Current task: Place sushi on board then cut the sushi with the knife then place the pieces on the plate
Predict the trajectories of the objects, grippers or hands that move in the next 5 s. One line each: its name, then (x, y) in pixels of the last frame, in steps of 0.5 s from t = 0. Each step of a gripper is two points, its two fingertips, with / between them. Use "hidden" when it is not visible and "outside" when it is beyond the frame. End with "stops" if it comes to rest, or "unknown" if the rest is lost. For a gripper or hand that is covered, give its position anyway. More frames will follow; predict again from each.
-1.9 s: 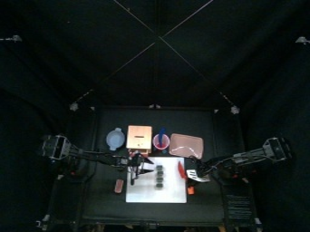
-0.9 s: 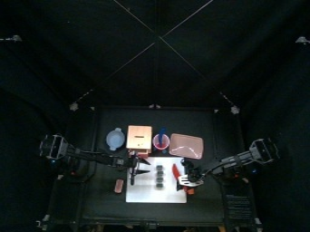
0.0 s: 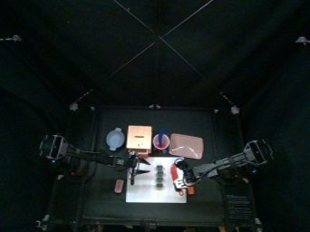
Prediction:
dark green sushi piece: (159, 168) (159, 168) (159, 168) (159, 168) (159, 168) (159, 168) (160, 168) (160, 167) hidden hidden (177, 143)
robot's left gripper: (149, 161)/(147, 172) (148, 156)/(147, 167) (140, 141)/(142, 150) (132, 137)/(134, 146) (131, 138)/(133, 147) (131, 138)/(133, 147) (131, 138)/(133, 147) (130, 138)/(133, 147) (130, 138)/(133, 147) (131, 140)/(133, 149) (132, 143)/(133, 153)
robot's right gripper: (179, 189)/(189, 186) (173, 170)/(178, 161) (164, 166)/(165, 155) (161, 171)/(162, 160) (160, 172)/(160, 162) (160, 171)/(160, 161) (160, 171)/(161, 161) (161, 169)/(162, 163) (178, 162)/(182, 157) (181, 145)/(187, 144) (176, 144)/(181, 143)

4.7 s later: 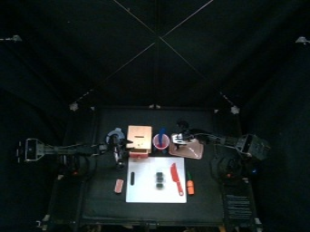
robot's right gripper: (178, 145)/(184, 144) (176, 142)/(182, 142) (177, 141)/(184, 140) (177, 141)/(186, 139) (179, 155)/(188, 150) (171, 173)/(174, 164) (162, 176)/(163, 166) (162, 179)/(162, 169) (162, 179)/(162, 170) (167, 170)/(168, 164) (186, 157)/(191, 154)

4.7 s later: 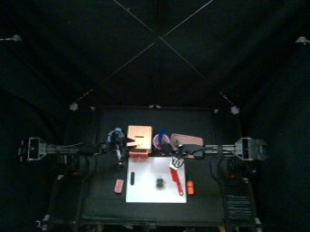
robot's left gripper: (133, 138)/(135, 147) (133, 139)/(135, 149) (134, 142)/(135, 152) (132, 144)/(132, 154) (130, 144)/(131, 154) (131, 142)/(131, 152) (132, 139)/(134, 148) stops
robot's right gripper: (175, 166)/(178, 161) (185, 149)/(191, 147) (187, 144)/(192, 143) (184, 143)/(192, 143) (183, 142)/(192, 142) (172, 159)/(179, 153) (164, 178)/(166, 169) (163, 183)/(164, 173) (161, 185)/(162, 175) stops

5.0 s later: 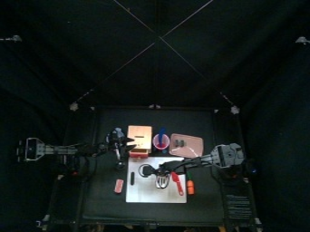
dark green sushi piece: (159, 180) (171, 167) (183, 153) (192, 143) (188, 143) (188, 144) (188, 144) (188, 144) hidden (188, 144) (188, 144)
robot's right gripper: (161, 185)/(162, 177) (168, 178)/(169, 172) (193, 153)/(199, 151) (194, 142)/(199, 142) (189, 142)/(195, 142) (190, 143)/(196, 143) (189, 144)/(197, 144) (185, 142)/(193, 142) (175, 159)/(181, 154) (169, 185)/(170, 176) (164, 188)/(164, 179)

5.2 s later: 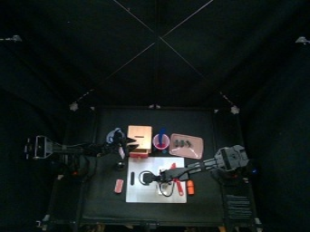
dark green sushi piece: (159, 186) (159, 186) (159, 186) (159, 186) (159, 186) hidden hidden hidden (193, 143) stops
robot's right gripper: (162, 190)/(162, 181) (161, 192)/(161, 183) (162, 192)/(162, 182) (162, 191)/(162, 181) (162, 192)/(163, 181) (162, 189)/(162, 183) (176, 171)/(179, 165) (199, 151)/(205, 150) (197, 142)/(203, 142) (196, 144)/(205, 143) (187, 150)/(194, 146)

